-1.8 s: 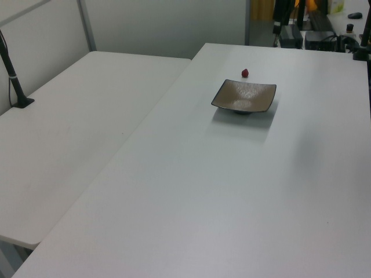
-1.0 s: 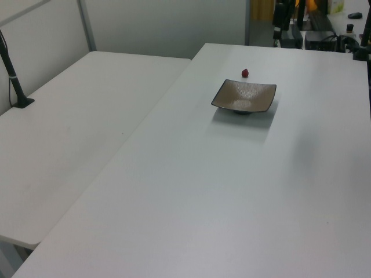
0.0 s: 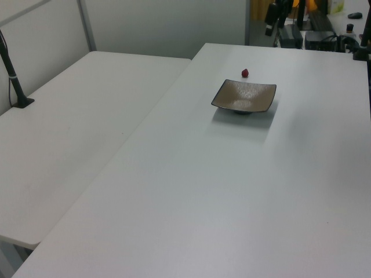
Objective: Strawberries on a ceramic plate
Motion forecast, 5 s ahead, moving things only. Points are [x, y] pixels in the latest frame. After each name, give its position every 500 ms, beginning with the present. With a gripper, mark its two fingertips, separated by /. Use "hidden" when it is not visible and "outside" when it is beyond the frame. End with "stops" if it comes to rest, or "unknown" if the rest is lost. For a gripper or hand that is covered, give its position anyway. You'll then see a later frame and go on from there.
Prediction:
gripper: [279, 28]/[268, 36] [273, 30]/[261, 38] [273, 31]/[264, 40] [268, 31]/[257, 38] [260, 45]/[250, 53] [254, 50]/[245, 57] [250, 58]/[243, 63] [249, 63]/[243, 69] [249, 67]/[244, 74] [247, 71]/[243, 77] [246, 72]/[243, 76]

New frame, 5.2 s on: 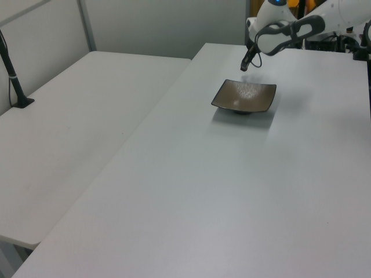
red strawberry: [244, 67] [257, 47] [266, 45] [260, 68] [255, 82] [248, 90] [245, 95] [244, 98] stops
gripper: [246, 66]/[243, 70] [258, 47]/[256, 50] [267, 44]/[266, 47] [261, 68]/[261, 72] [254, 83]/[254, 87] [247, 89]/[246, 93] [245, 94]/[244, 98] [246, 89]/[244, 101] [256, 69]/[251, 83] [277, 45]/[270, 56] [288, 32]/[282, 40]

